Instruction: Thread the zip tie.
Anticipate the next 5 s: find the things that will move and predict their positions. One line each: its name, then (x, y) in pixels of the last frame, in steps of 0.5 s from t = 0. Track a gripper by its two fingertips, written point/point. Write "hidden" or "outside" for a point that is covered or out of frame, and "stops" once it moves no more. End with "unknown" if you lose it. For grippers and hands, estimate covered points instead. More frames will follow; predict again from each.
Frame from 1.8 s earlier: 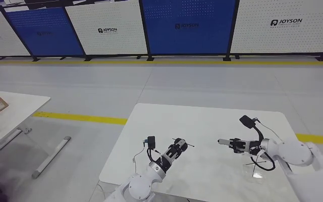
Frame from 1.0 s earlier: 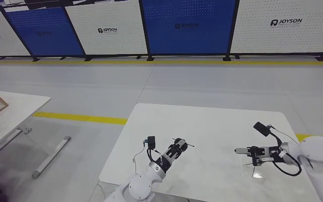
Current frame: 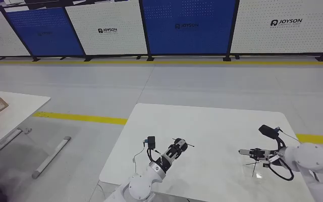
robot's right gripper: (239, 152)/(263, 162) (240, 154)/(265, 163) (244, 155)/(266, 164) (250, 161)/(263, 166) (248, 161)/(262, 166) (249, 162)/(259, 166) (250, 163)/(261, 167) (250, 164)/(261, 167) (250, 164)/(257, 166) (253, 164)/(254, 165) (254, 165)/(255, 165)

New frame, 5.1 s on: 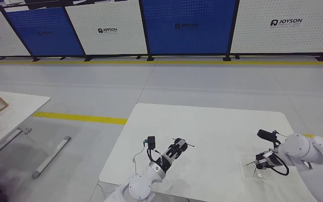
black zip tie: (256, 166) (257, 164) (255, 163) (255, 162) (254, 165) (254, 164) (254, 163) (256, 162) (258, 160) (257, 159) (252, 156)
robot's right gripper: (255, 164)/(255, 165) (257, 162)/(258, 162) (254, 161)/(254, 161) (252, 161)/(256, 162) (253, 163)/(259, 164) (251, 164)/(257, 165) (253, 165)/(254, 165) (254, 164)/(254, 164) (256, 162)/(256, 162) (256, 162)/(256, 162) (253, 152)/(254, 152)

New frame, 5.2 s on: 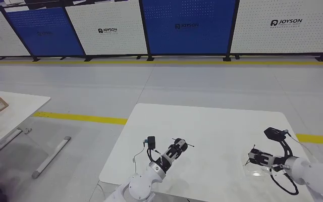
black zip tie: (183, 142) (184, 141) (186, 140) (186, 140) (186, 138) (186, 137) (188, 138) (189, 139) stops
black zip tie: (250, 155) (251, 153) (247, 146) (246, 145) (240, 148) (234, 149) (230, 147) (225, 145) (221, 145) (217, 145) (214, 144)
robot's left gripper: (185, 139)/(185, 139) (185, 138)/(186, 138) (189, 138)/(189, 137) (189, 138)/(189, 138) (189, 138)/(189, 138) (188, 134)/(189, 134) (188, 134)/(189, 134) (190, 135)/(190, 135) (193, 137)/(193, 137) stops
robot's right gripper: (248, 155)/(248, 155) (249, 152)/(249, 152) (244, 146)/(245, 146) (243, 144)/(243, 144) (232, 148)/(232, 148) (232, 147)/(232, 148) (222, 144)/(222, 144) (221, 143)/(221, 143) (220, 144)/(221, 144) (210, 143)/(210, 143) (212, 143)/(212, 143)

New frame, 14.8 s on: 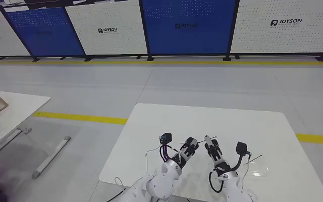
robot's right gripper: (205, 136)/(208, 141) (209, 137)/(211, 140) (209, 139)/(209, 139) stops

